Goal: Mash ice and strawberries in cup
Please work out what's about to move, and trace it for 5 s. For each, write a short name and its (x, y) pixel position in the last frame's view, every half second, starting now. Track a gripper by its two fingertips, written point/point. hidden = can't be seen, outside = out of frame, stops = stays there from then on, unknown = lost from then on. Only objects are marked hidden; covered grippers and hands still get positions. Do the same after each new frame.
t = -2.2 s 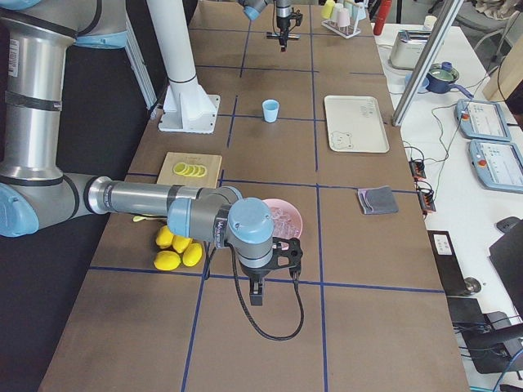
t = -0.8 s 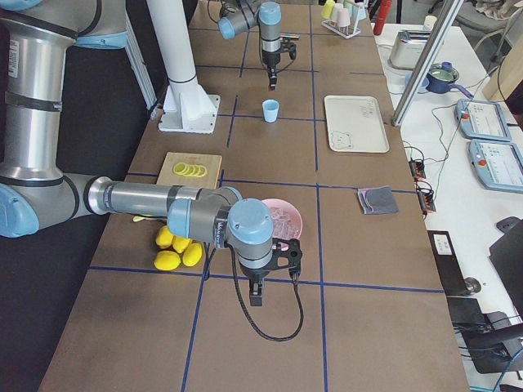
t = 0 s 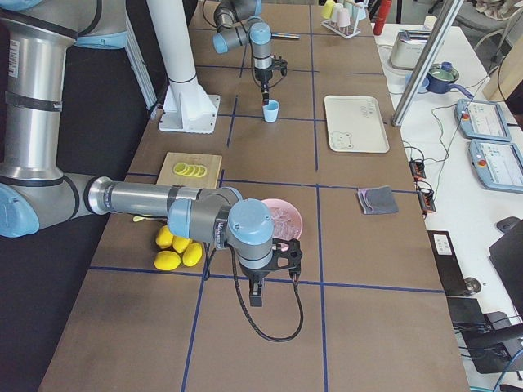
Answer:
robot's left gripper: (265, 100)/(265, 104) (274, 96)/(274, 100) (271, 98)/(271, 103) (268, 91)/(268, 102) (282, 63)/(278, 73) (300, 29)/(294, 38) (302, 3)/(297, 11) (298, 8)/(295, 15) (299, 17)/(297, 24) (297, 29)/(294, 36) (294, 32)/(291, 39)
robot's right gripper: (260, 266)/(258, 298) (260, 266)/(258, 299) (259, 267)/(258, 299) (259, 267)/(258, 299) (259, 267)/(258, 299) (260, 266)/(259, 298) (270, 254)/(272, 285) (286, 247)/(290, 277) stops

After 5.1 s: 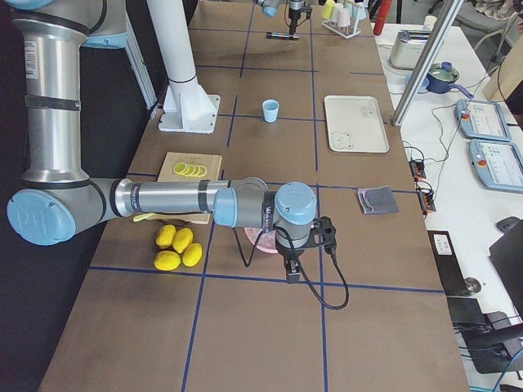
steel muddler with black tip: (283, 35) (283, 35) (287, 34) (302, 31) (311, 31) (306, 34) (301, 37) (286, 53) (275, 69) (269, 81) (269, 87)
robot's left gripper: (293, 33)/(290, 40) (292, 36)/(290, 41) (295, 37)/(294, 39) (313, 33)/(310, 35) (323, 29)/(318, 30) (316, 30)/(310, 31) (307, 27)/(301, 28) (291, 41)/(284, 41) (276, 60)/(270, 61) (270, 73)/(264, 74) (270, 82)/(264, 83)

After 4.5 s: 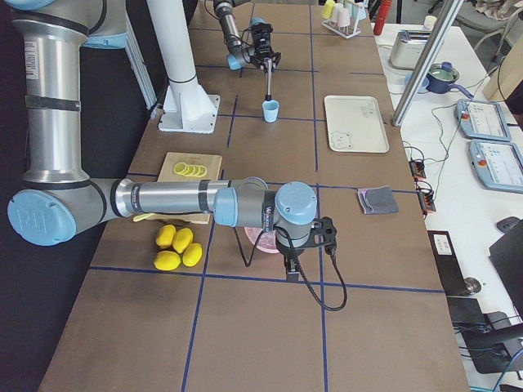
steel muddler with black tip: (269, 81) (269, 87) (269, 93) (270, 91) (273, 83) (276, 75) (280, 69) (285, 65) (287, 48) (288, 32) (286, 31)
robot's left gripper: (271, 72)/(265, 73) (270, 81)/(264, 82) (271, 86)/(265, 87) (271, 82)/(265, 83) (279, 69)/(272, 70) (283, 64)/(277, 64) (287, 64)/(282, 65) (297, 63)/(293, 65) (303, 46)/(302, 49) (300, 31)/(300, 34) (294, 29)/(294, 33)

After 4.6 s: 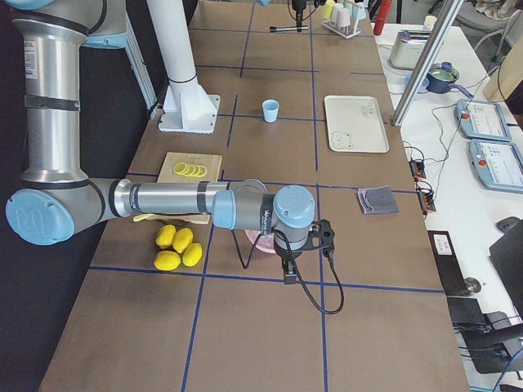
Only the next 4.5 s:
steel muddler with black tip: (288, 29) (285, 31) (281, 34) stops
robot's left gripper: (299, 29)/(299, 32) (294, 31)/(294, 34) (290, 37)/(290, 39) (287, 38)/(287, 40) (291, 33)/(291, 39) (297, 19)/(295, 26) outside/(296, 0) outside stops

